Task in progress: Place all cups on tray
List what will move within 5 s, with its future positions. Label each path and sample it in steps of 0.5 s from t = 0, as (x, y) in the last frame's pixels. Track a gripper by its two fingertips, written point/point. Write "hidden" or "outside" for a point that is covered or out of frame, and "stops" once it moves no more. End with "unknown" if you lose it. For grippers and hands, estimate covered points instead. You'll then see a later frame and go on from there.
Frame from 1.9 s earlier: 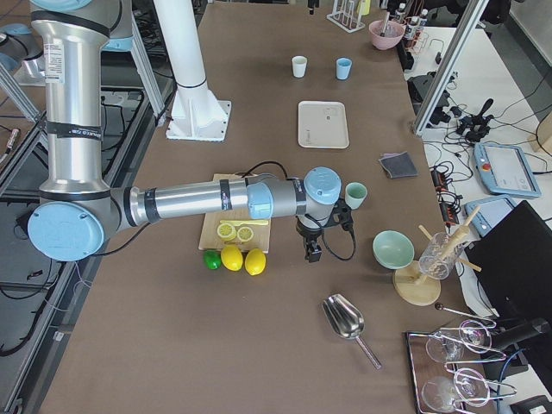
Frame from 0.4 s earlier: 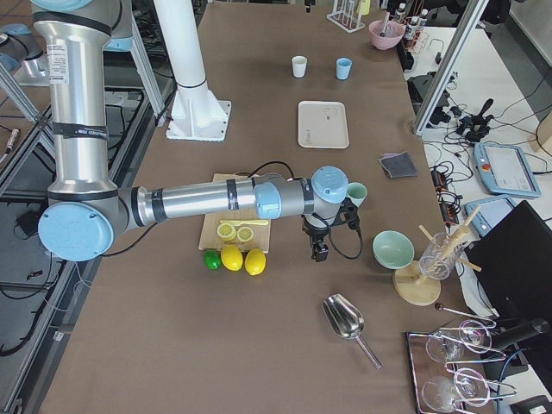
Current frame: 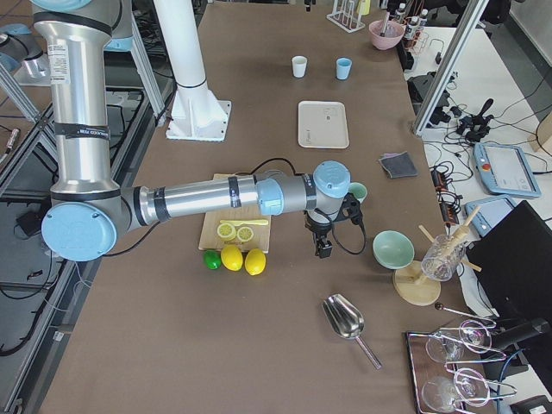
pink cup: hidden hidden (293, 192) (293, 192) (293, 192) (293, 192) hidden hidden hidden (315, 127) (315, 126)
right gripper: (322, 258)/(328, 256) (322, 253)/(329, 252) (317, 242)/(324, 240) (312, 230)/(318, 229) (306, 219)/(313, 217) (301, 207)/(307, 206) (306, 188)/(311, 187) (311, 169)/(315, 168) (316, 148)/(320, 148) (318, 134)/(322, 134) (315, 131)/(319, 131)
left gripper: (307, 11)/(309, 10) (307, 11)/(309, 10) (308, 12)/(309, 11) (307, 17)/(309, 16) (306, 24)/(309, 23) (305, 31)/(308, 30) (303, 41)/(305, 40) (300, 52)/(302, 50) (300, 60)/(301, 58) (303, 66)/(305, 63) (310, 68)/(312, 66)

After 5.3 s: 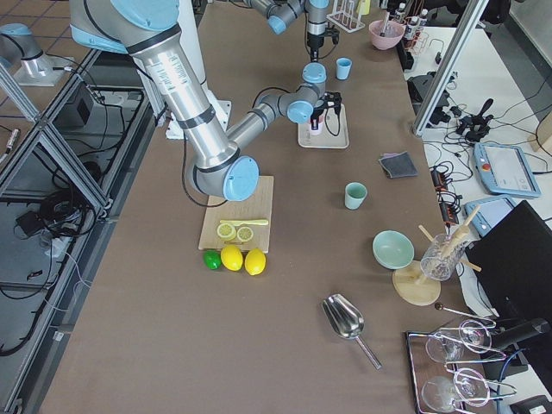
green cup: (355, 196) (355, 196) (355, 196) (355, 196) (354, 195) (353, 194) (349, 183) (339, 157) (330, 130) stops
right gripper: (313, 129)/(317, 129) (329, 145)/(333, 145) (344, 160)/(350, 160) (353, 174)/(359, 173) (354, 185)/(360, 184) (355, 196)/(361, 195) (352, 190)/(357, 189) (341, 162)/(345, 161) (330, 134)/(334, 134) (337, 136)/(341, 136) (345, 140)/(350, 140)
left gripper: (314, 70)/(316, 67) (318, 75)/(320, 73) (322, 81)/(324, 78) (325, 81)/(327, 78) (328, 75)/(329, 73) (330, 69)/(332, 67) (334, 65)/(336, 63) (341, 63)/(342, 61) (347, 61)/(349, 59) stops

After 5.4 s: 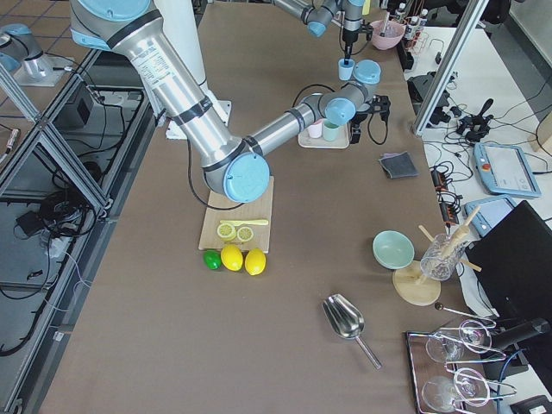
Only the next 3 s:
blue cup: (346, 69) (341, 84) (337, 99) (336, 104) stops
right gripper: (352, 144)/(357, 143) (354, 166)/(360, 165) (356, 187)/(363, 187) (355, 194)/(362, 194) (355, 217)/(363, 216) (356, 241)/(364, 240) (356, 265)/(365, 264)
left gripper: (346, 66)/(348, 63) (341, 81)/(343, 78) (337, 95)/(338, 92) (343, 91)/(345, 89) (335, 67)/(338, 66) (327, 42)/(329, 41) (318, 17)/(321, 16)

